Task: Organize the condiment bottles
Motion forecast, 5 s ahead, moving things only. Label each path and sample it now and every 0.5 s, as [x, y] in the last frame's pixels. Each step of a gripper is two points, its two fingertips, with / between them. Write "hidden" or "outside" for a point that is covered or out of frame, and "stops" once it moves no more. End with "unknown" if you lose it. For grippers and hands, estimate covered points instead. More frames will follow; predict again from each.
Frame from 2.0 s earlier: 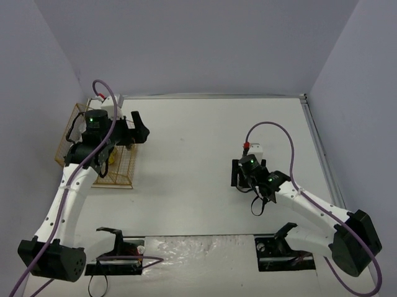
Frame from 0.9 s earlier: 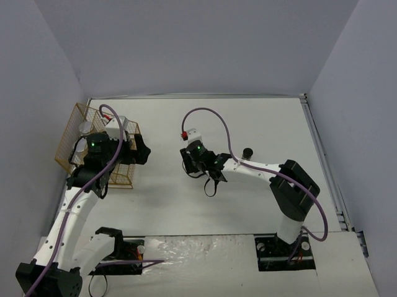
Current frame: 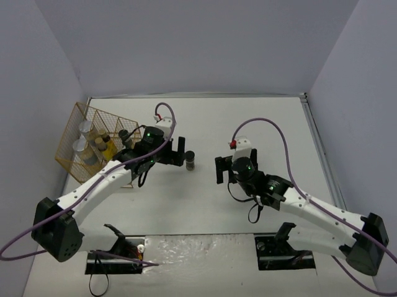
black-capped jar of grey spice: [190, 160] [190, 160] [185, 160] [159, 151] [123, 141] hidden hidden [120, 152] [120, 152] hidden hidden
robot's left gripper: [167, 153]/[186, 158] [184, 154]/[201, 158] [187, 158]/[193, 160] [138, 130]/[146, 129] [118, 137]/[126, 135] [122, 149]/[129, 146] [117, 153]/[137, 144] [118, 147]/[138, 138] [122, 146]/[144, 142] [123, 156]/[144, 156] [123, 153]/[144, 154]
robot's right gripper: [217, 170]/[239, 164] [231, 165]/[254, 164] [232, 168]/[255, 166] [232, 168]/[254, 166] [232, 168]/[254, 166] [231, 169]/[253, 167] [233, 167]/[255, 166] [237, 158]/[259, 159] [241, 153]/[252, 153] [208, 158]/[215, 156] [174, 161]/[180, 157]

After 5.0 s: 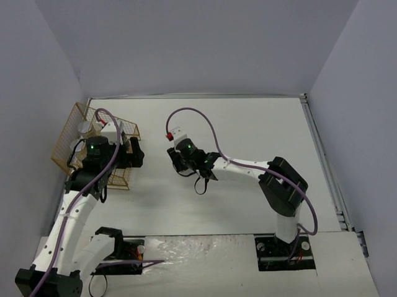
black-capped jar of brown spice: hidden [180, 162] [180, 162] [180, 162] [174, 161] [139, 154] hidden hidden [116, 167] stops
robot's left gripper: [122, 153]/[144, 154] [130, 153]/[151, 153] [161, 153]/[182, 155] [172, 157]/[191, 157] [178, 160]/[185, 160] [140, 147]/[148, 145] [110, 154]/[118, 150] [115, 165]/[122, 162] [112, 167]/[127, 159] [111, 155]/[133, 146] [73, 160]/[102, 157]
robot's right gripper: [175, 161]/[181, 157] [174, 169]/[191, 157] [217, 164]/[239, 157] [235, 163]/[257, 161] [236, 165]/[259, 163] [236, 165]/[259, 163] [237, 165]/[259, 163] [237, 165]/[260, 163] [237, 165]/[260, 163] [238, 157]/[262, 154] [271, 141]/[298, 141]

